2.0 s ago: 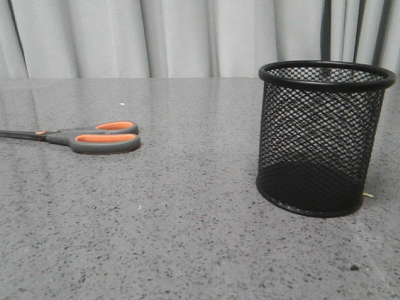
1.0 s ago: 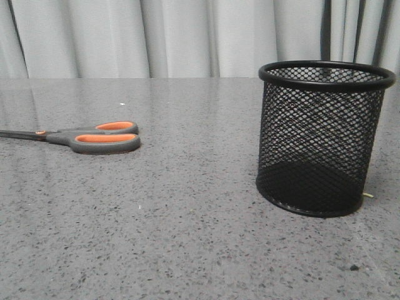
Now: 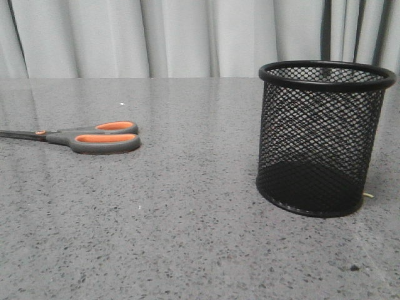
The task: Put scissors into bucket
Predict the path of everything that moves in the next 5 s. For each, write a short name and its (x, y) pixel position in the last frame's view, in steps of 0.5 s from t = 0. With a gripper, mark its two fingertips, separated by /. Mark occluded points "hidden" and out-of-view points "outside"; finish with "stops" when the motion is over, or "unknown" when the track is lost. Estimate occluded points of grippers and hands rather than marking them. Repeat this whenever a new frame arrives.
robot's left gripper: outside outside outside outside outside (9, 49)/outside (46, 107)/(24, 120) (55, 123)/(36, 136) (59, 131)/(39, 144) (60, 135)/(48, 143) (65, 101)/(58, 107)

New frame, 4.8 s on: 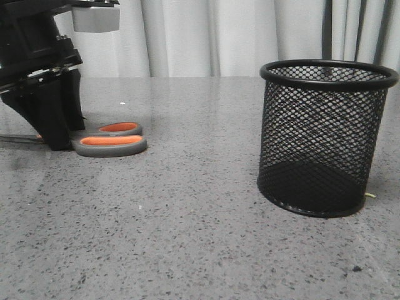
grey and orange scissors: (71, 139) hidden hidden hidden hidden hidden (292, 2) (306, 5) (326, 12) (366, 44) (375, 71)
robot's left gripper: (61, 134)/(51, 140) outside outside outside stops

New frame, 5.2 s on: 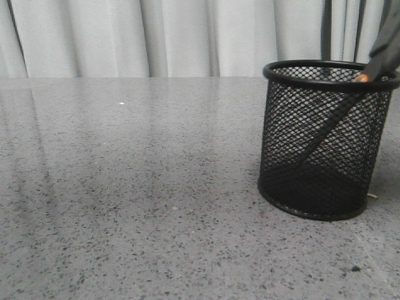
grey and orange scissors: (366, 76) (360, 83) (354, 90) stops

